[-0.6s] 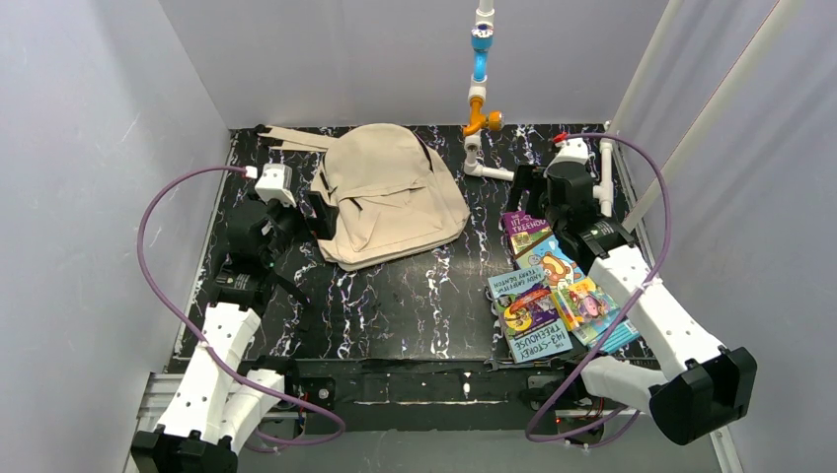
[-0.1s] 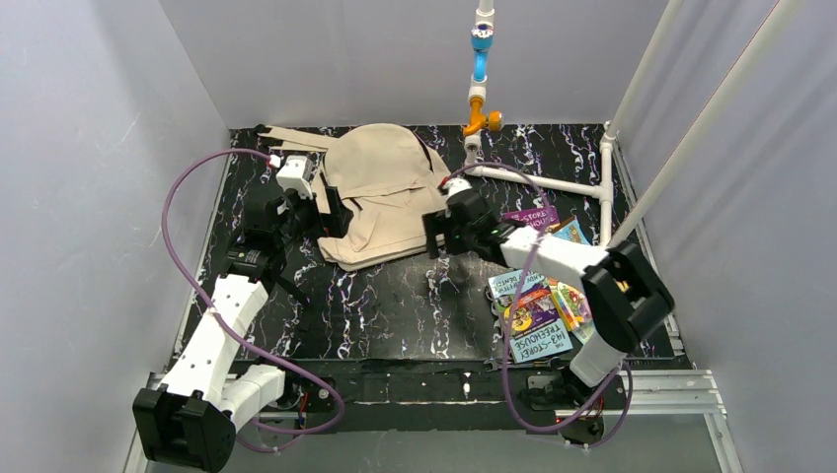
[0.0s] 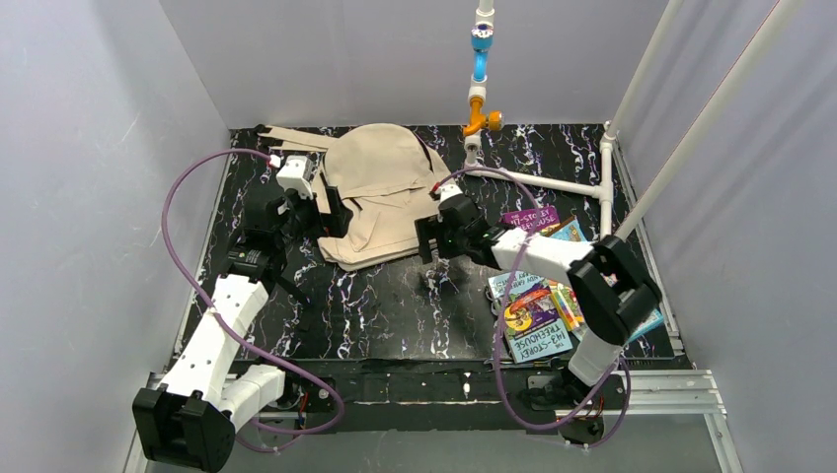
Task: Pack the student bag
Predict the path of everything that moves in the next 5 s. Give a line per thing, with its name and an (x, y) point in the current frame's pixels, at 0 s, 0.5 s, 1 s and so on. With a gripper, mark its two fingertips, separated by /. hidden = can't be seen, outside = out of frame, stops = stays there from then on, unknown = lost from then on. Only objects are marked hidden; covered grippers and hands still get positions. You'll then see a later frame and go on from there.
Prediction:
beige backpack: (388, 196) (386, 196) (385, 195) (371, 211) (333, 265) (334, 263) (337, 261) (373, 266) (379, 272) stops
robot's left gripper: (315, 208)/(353, 212) (313, 209)/(352, 214) (309, 208)/(349, 212) (309, 210)/(349, 213) (301, 214)/(342, 214) (278, 215)/(321, 210) (285, 220)/(327, 216) (324, 231)/(358, 227) (342, 255)/(363, 252) (347, 256)/(356, 255) (347, 256)/(356, 255)
robot's right gripper: (422, 251)/(452, 241) (445, 201)/(474, 205) (456, 208)/(464, 209) (406, 276)/(407, 276) (409, 254)/(435, 245) (372, 226)/(400, 209) (384, 208)/(384, 208) (453, 239)/(453, 239) (439, 254)/(464, 251) (382, 204)/(407, 202) (385, 206)/(399, 209)

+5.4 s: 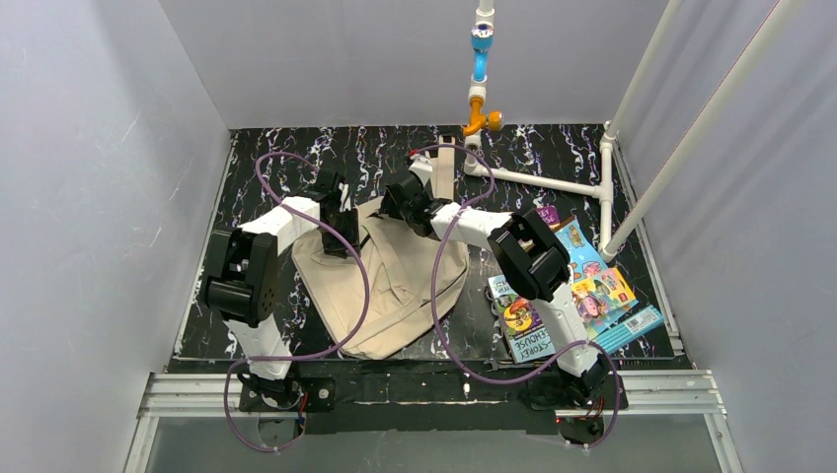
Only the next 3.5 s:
robot's left gripper: (346, 256)/(359, 254) (347, 256)/(360, 254) (347, 256)/(361, 254) (346, 256)/(361, 254) (344, 257)/(359, 254) (343, 255)/(357, 251) (340, 227)/(368, 221) (372, 172)/(398, 187)
robot's right gripper: (384, 202)/(397, 205) (387, 203)/(394, 204) (384, 199)/(389, 200) (385, 198)/(387, 198) (396, 186)/(396, 186) (432, 174)/(432, 174) (420, 168)/(420, 168) (400, 155)/(400, 155)

